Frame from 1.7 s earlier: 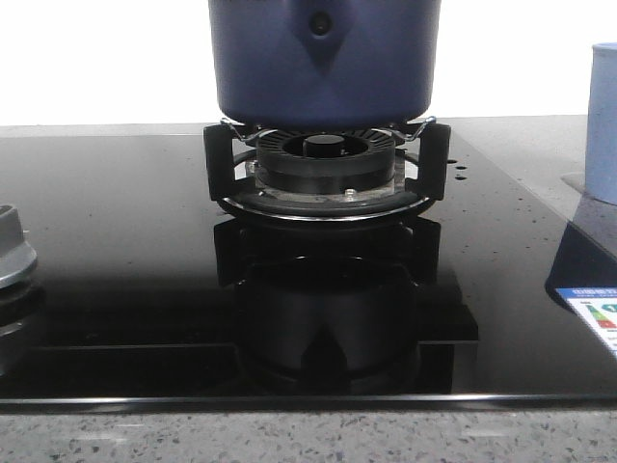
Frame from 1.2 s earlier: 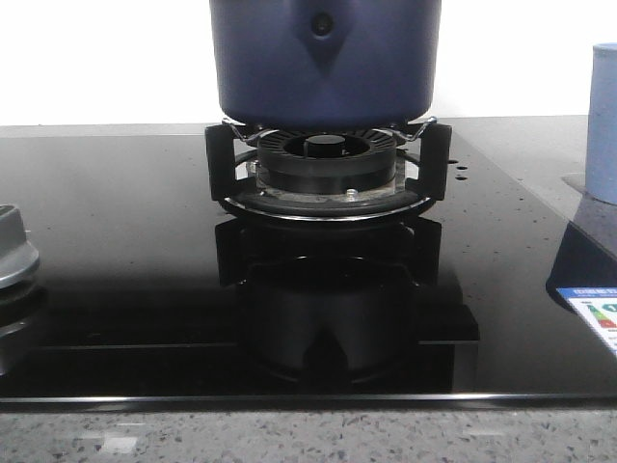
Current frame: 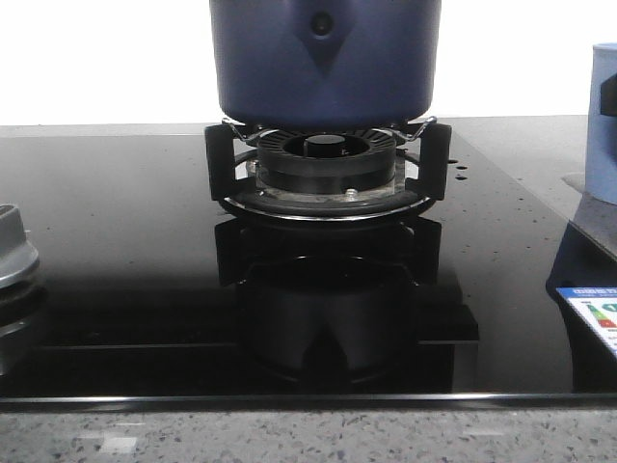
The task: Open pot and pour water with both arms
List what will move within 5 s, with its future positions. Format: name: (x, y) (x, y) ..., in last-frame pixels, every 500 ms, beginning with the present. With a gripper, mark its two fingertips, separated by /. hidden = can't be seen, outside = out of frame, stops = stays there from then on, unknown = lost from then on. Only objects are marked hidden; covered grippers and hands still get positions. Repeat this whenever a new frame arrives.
right gripper: (602, 98)/(615, 93) (567, 103)/(600, 95) (570, 114)/(600, 103) outside outside outside outside outside outside outside outside

